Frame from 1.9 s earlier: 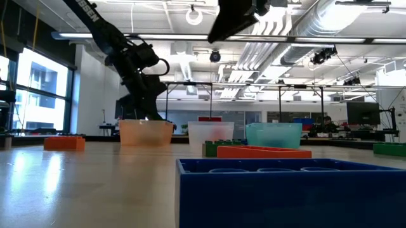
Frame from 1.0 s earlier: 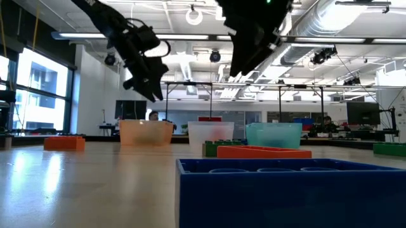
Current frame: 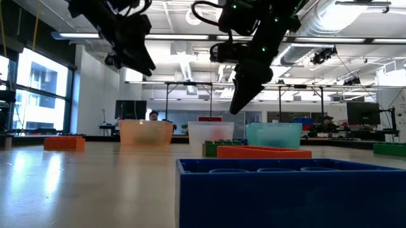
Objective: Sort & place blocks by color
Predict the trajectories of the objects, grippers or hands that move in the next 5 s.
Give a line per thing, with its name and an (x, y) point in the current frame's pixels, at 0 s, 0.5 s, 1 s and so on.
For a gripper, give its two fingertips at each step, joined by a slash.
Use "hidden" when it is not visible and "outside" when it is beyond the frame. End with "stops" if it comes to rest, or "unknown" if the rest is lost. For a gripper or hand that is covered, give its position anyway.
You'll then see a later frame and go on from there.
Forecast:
blue block: (240, 142) (240, 142) (240, 142) (242, 128) (244, 113) (246, 99) (260, 107) (269, 119) (270, 132) (270, 136) (270, 136)
robot's left gripper: (150, 74)/(154, 69) (151, 67)/(154, 61) (151, 66)/(153, 59) (151, 66)/(153, 59) (151, 66)/(153, 60) (150, 67)/(153, 60) (150, 67)/(153, 60) (150, 65)/(152, 58) (145, 68)/(146, 61) (141, 71)/(142, 64) (125, 81)/(125, 75)
robot's right gripper: (233, 114)/(231, 112) (229, 116)/(229, 116) (232, 146)/(232, 142) (234, 151)/(234, 150) (241, 136)/(241, 134) (247, 102)/(249, 101) (262, 107)/(266, 105) (270, 120)/(275, 120) (272, 133)/(277, 132) (268, 128)/(277, 125) (262, 105)/(271, 104)

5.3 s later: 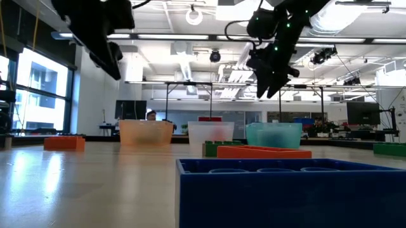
red block: hidden hidden hidden hidden hidden hidden hidden hidden hidden (228, 42) (236, 34)
robot's left gripper: (118, 79)/(110, 68) (75, 60)/(35, 41) (17, 81)/outside outside outside outside (11, 145)/outside (128, 99)/(118, 98) (193, 77)/(189, 77) (230, 49)/(230, 49) (240, 37)/(240, 36)
robot's right gripper: (258, 98)/(267, 98) (255, 92)/(264, 93) (255, 92)/(264, 92) (255, 92)/(264, 93) (255, 92)/(264, 93) (255, 92)/(264, 93) (249, 88)/(257, 92) (238, 56)/(241, 69) (240, 21)/(238, 37) (242, 12)/(240, 24) (246, 20)/(244, 29)

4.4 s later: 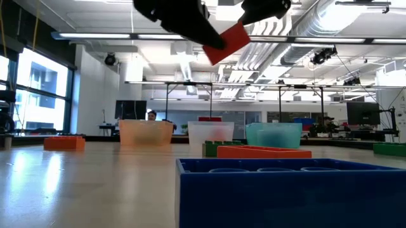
red block: (226, 44) (235, 36) (240, 29) (236, 30) (234, 39) (226, 58) (218, 80) (213, 104) (206, 118) (202, 139) (202, 141)
robot's left gripper: (227, 52)/(226, 51) (239, 38)/(239, 38) (240, 37)/(240, 35) (237, 41)/(238, 39) (217, 58)/(219, 63) (189, 82)/(189, 88) (161, 100)/(159, 109) (142, 93)/(141, 99) (131, 89)/(132, 93) stops
robot's right gripper: (243, 12)/(240, 24) (244, 16)/(241, 26) (246, 23)/(245, 26) (243, 23)/(242, 26) (238, 34)/(239, 36) (230, 54)/(232, 55) (217, 80)/(220, 79) (210, 104)/(213, 105) (205, 111)/(209, 112) (202, 111)/(210, 112) (215, 78)/(221, 83)

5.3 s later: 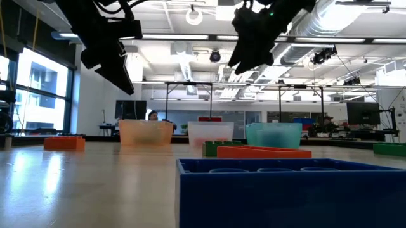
robot's left gripper: (133, 89)/(133, 93) (140, 88)/(138, 91) (142, 87)/(140, 89) (142, 87)/(140, 89) (141, 87)/(141, 89) (142, 87)/(142, 88) (142, 86)/(143, 87) (143, 86)/(144, 87) (143, 86)/(144, 87) (144, 86)/(145, 86) (146, 85)/(147, 85)
robot's right gripper: (230, 67)/(235, 74) (252, 61)/(257, 73) (346, 73)/(350, 81) outside outside outside outside outside outside outside (304, 105)/(297, 99)

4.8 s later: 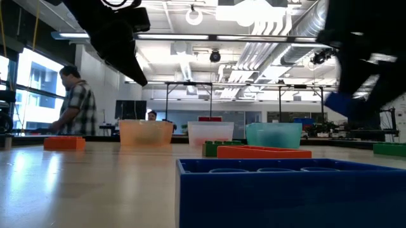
blue block: (346, 106) (294, 98) (258, 96) (260, 106) (266, 118) (270, 129) (271, 135) stops
robot's left gripper: (146, 85)/(147, 85) (146, 85)/(147, 85) (146, 85)/(147, 85) (158, 75)/(158, 76) (169, 65)/(168, 63) (169, 65)/(168, 63) (174, 58)/(174, 56) (197, 41)/(199, 30) (210, 91)/(215, 88) (217, 124)/(223, 127) (217, 140)/(224, 146)
robot's right gripper: (354, 121)/(340, 113) (277, 100)/(275, 95) (254, 100)/(256, 96) (256, 105)/(259, 104) (264, 121)/(268, 120) (266, 126)/(271, 124) (268, 119)/(274, 117) (259, 85)/(266, 85) (256, 74)/(263, 75) stops

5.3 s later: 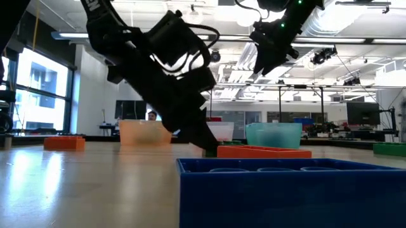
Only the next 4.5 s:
green block: (223, 149) (224, 149) (219, 129) (188, 103) (161, 96) (152, 110) (150, 118) (148, 127) (147, 134) (147, 134)
robot's left gripper: (216, 149)/(221, 154) (220, 152)/(222, 155) (214, 132)/(215, 134) (185, 102)/(186, 105) (156, 94)/(158, 97) (146, 107)/(149, 109) (144, 119)/(148, 120) (143, 118)/(147, 121) (144, 117)/(147, 120) (152, 93)/(155, 95)
robot's right gripper: (255, 73)/(262, 75) (255, 74)/(262, 75) (252, 71)/(258, 73) (247, 57)/(253, 62) (250, 38)/(255, 47) (253, 25)/(259, 36) (250, 26)/(257, 36) (247, 37)/(254, 48) (248, 15)/(253, 34) outside/(244, 20)

